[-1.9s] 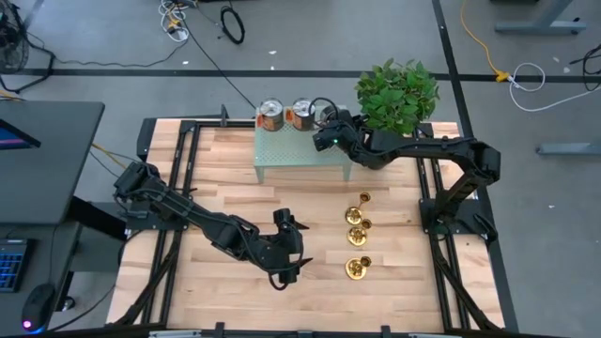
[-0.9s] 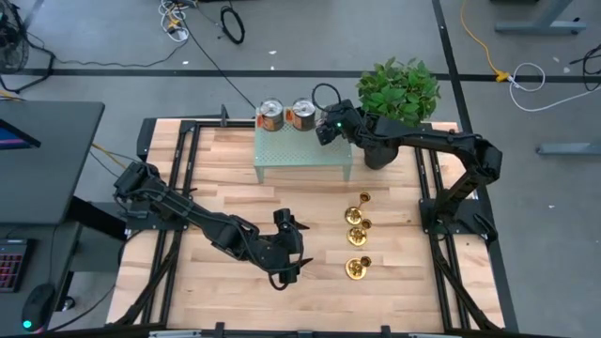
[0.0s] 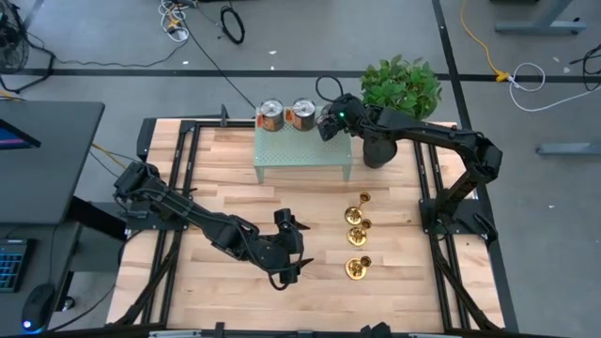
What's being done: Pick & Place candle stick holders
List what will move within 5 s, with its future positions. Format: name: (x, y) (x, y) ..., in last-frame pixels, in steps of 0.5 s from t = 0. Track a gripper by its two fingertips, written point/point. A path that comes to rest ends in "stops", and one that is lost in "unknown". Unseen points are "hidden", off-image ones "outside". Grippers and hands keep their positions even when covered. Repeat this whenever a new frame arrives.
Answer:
robot's right gripper: (326, 119)/(344, 110) (324, 118)/(344, 109) (323, 117)/(343, 108) (323, 115)/(342, 106) (319, 113)/(339, 104) (320, 114)/(340, 105) (319, 113)/(340, 103) (318, 115)/(340, 105) (322, 121)/(343, 110) (314, 144)/(334, 129) (327, 198)/(340, 176)

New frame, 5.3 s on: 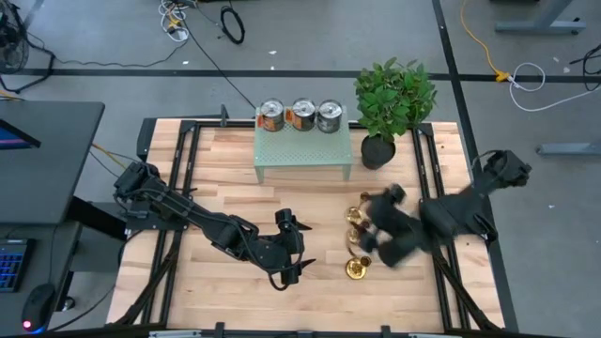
gold candlestick holder: (360, 232) (360, 232) (360, 232) (360, 232) (360, 232) (360, 232) (360, 232) (359, 231) (357, 232) (353, 233) (346, 231)
robot's left gripper: (312, 230)/(316, 258) (313, 230)/(316, 258) (314, 229)/(317, 258) (315, 229)/(318, 258) (315, 229)/(318, 258) (315, 229)/(318, 258) (315, 229)/(318, 258) (316, 229)/(319, 258) (322, 229)/(325, 259) (326, 229)/(331, 259) (337, 217)/(342, 246)
robot's right gripper: (349, 220)/(365, 196) (374, 239)/(387, 215) (383, 245)/(395, 224) (379, 245)/(391, 224) (372, 236)/(385, 216) (360, 233)/(371, 214) (358, 226)/(365, 215) (358, 225)/(359, 224) (356, 228)/(357, 227) (352, 226)/(352, 225) (349, 228)/(349, 227)

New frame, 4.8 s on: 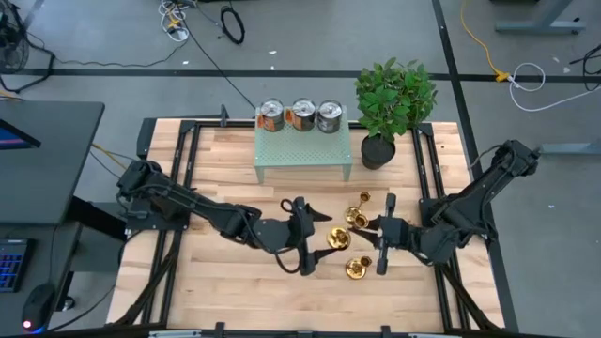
gold candlestick holder: (347, 232) (343, 229) (344, 231) (342, 232) (335, 223) (313, 193) (289, 166) (273, 146) (274, 142) (272, 139) (271, 137)
robot's left gripper: (331, 220)/(337, 249) (351, 220)/(352, 247) (353, 230)/(353, 234) (353, 232)/(353, 232) (349, 225)/(349, 225) (328, 196)/(328, 196) (292, 158)/(292, 158) (279, 144)/(279, 144) (280, 138)/(280, 138) (279, 133)/(279, 133) (278, 131)/(279, 132)
robot's right gripper: (349, 227)/(350, 226) (345, 225)/(346, 223) (345, 226)/(345, 224) (345, 228)/(345, 222) (347, 232)/(350, 217) (358, 237)/(361, 220) (364, 235)/(368, 219) stops

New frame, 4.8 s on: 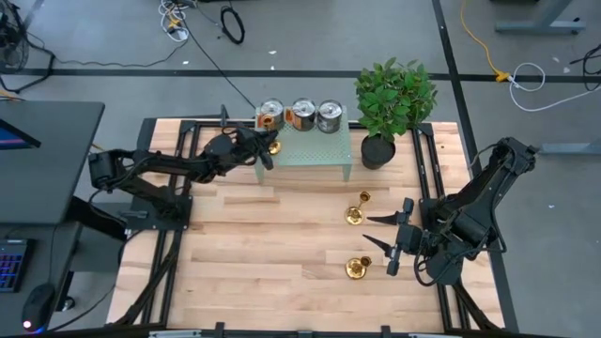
gold candlestick holder: (358, 209) (358, 209) (358, 209) (358, 209) (358, 209) (358, 209) (358, 209) (357, 209) (353, 206) (341, 194) (326, 172)
robot's left gripper: (278, 131)/(278, 132) (278, 132)/(280, 134) (274, 128)/(283, 138) (276, 131)/(286, 146) (254, 135)/(267, 149) (253, 154)/(262, 171) (256, 164)/(263, 182) stops
robot's right gripper: (364, 235)/(368, 219) (364, 235)/(368, 219) (364, 235)/(368, 219) (366, 230)/(371, 214) (371, 226)/(376, 213) (369, 216)/(377, 206) (356, 209)/(364, 199) (354, 204)/(356, 201) (350, 205)/(351, 205) (339, 188)/(339, 187) (328, 160)/(328, 160)

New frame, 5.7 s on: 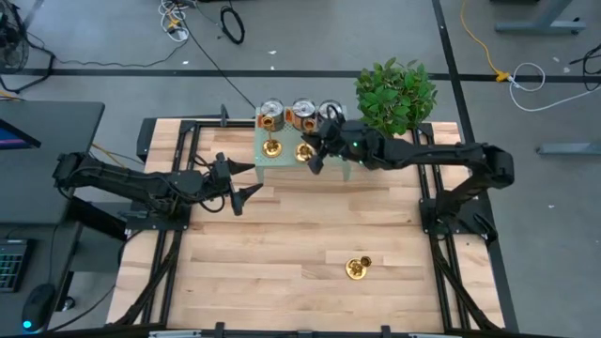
robot's right gripper: (302, 136)/(302, 136) (301, 130)/(301, 129) (299, 131)/(300, 130) (298, 131)/(300, 129) (297, 134)/(301, 126) (296, 139)/(305, 123) (311, 154)/(322, 135) (352, 247)/(351, 225) (375, 275)/(378, 252) (368, 276)/(369, 255) (359, 278)/(360, 259)

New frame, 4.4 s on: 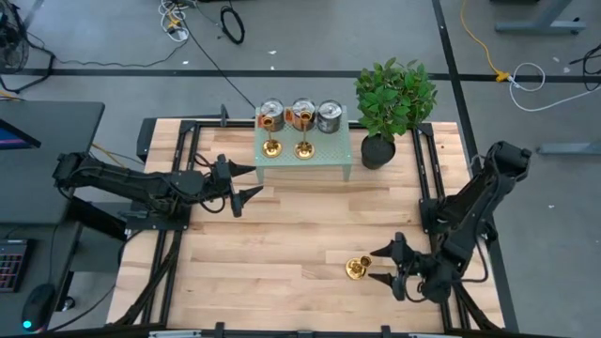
gold candlestick holder: (358, 268) (358, 268) (358, 268) (355, 268) (350, 233) (345, 184) (341, 156) (334, 143) stops
robot's right gripper: (368, 276)/(370, 255) (362, 277)/(363, 258) (352, 278)/(352, 266) (350, 271)/(351, 270) (344, 236)/(344, 236) (338, 182)/(338, 181) (336, 153)/(336, 153) (329, 141)/(329, 141) (329, 135)/(330, 135) (328, 137)/(331, 134) (325, 140)/(334, 131)

